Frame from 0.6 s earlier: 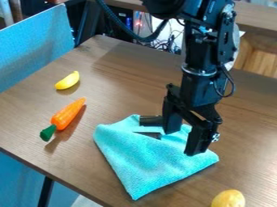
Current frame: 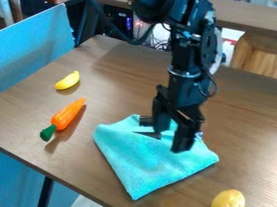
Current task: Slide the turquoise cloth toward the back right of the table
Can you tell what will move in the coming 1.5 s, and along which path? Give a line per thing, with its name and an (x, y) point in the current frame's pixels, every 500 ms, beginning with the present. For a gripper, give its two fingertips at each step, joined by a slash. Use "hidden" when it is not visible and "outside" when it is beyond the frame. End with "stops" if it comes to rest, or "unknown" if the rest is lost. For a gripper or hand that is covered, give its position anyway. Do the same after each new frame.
turquoise cloth: (153, 153) (154, 152) (161, 146) (203, 126)
black robot gripper: (161, 131)/(179, 150) (137, 141)/(156, 162) (142, 144)/(162, 164) (182, 126)/(198, 143)

